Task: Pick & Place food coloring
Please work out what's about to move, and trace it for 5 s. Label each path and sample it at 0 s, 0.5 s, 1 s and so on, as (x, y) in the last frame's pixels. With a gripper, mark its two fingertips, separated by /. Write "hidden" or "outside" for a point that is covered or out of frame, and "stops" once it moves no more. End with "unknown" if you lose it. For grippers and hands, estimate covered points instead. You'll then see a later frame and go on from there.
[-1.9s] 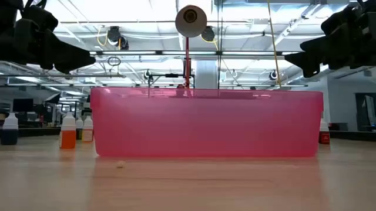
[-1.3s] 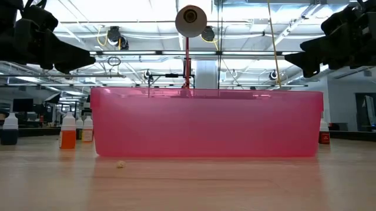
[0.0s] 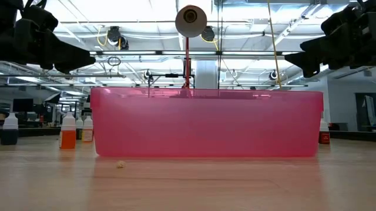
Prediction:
robot's right gripper: (298, 50)/(286, 58) (298, 50)/(286, 58) (298, 50)/(286, 58) (298, 49)/(287, 63) (296, 44)/(288, 64) (289, 52)/(282, 64) (279, 24)/(285, 28) (270, 59)/(277, 56) (277, 86)/(285, 85) (280, 106)/(288, 104) (276, 108)/(284, 106)

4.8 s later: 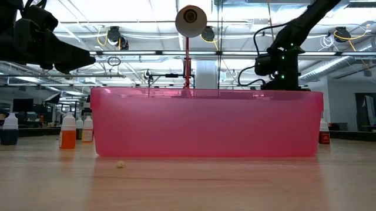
blue food coloring bottle: hidden hidden hidden hidden hidden (247, 35) (245, 76) (245, 108) (246, 110) (248, 112) (248, 114)
robot's right gripper: (279, 108)/(287, 106) (275, 109)/(283, 107) (275, 113)/(283, 111) (278, 104)/(281, 103) (260, 21)/(262, 23) (244, 42)/(240, 43) (242, 86)/(238, 84) (245, 113)/(240, 111) (247, 113)/(240, 108) (259, 56)/(256, 56) (258, 59)/(263, 58)

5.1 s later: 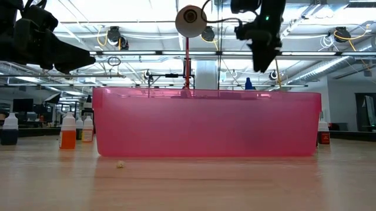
robot's right gripper: (253, 65)/(259, 64) (253, 102)/(259, 101) (254, 119)/(258, 116) (256, 129)/(259, 126) (255, 128)/(257, 126) (254, 126)/(256, 124) (247, 94)/(248, 95) (242, 47)/(242, 49) (247, 66)/(244, 66) (249, 107)/(246, 107) (260, 125)/(256, 124)

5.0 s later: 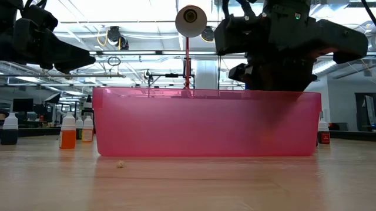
robot's right gripper: (260, 125)/(256, 124) (231, 119)/(228, 118) (229, 119)/(225, 118) (231, 95)/(225, 95) outside outside outside outside outside outside outside

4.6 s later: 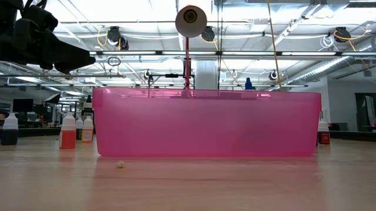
pink translucent plastic bin: (207, 123) (207, 123) (207, 123) (207, 123) (207, 123) (207, 123) (207, 123) (207, 123) (212, 123) (221, 122) (223, 122)
green food coloring bottle: hidden hidden hidden hidden hidden (284, 36) (287, 58) (291, 75) (298, 91) (305, 105) (308, 104)
robot's right gripper: outside outside outside outside outside (283, 26)/(281, 39) (282, 56)/(275, 62) (290, 72)/(282, 76) (305, 91)/(295, 94) (322, 97)/(306, 101) (338, 73)/(324, 79)

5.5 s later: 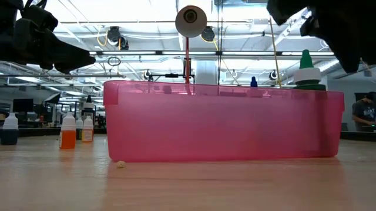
robot's right gripper: (367, 68)/(349, 70) outside outside outside outside outside outside outside outside (212, 99)/(209, 99) (205, 125)/(202, 124)

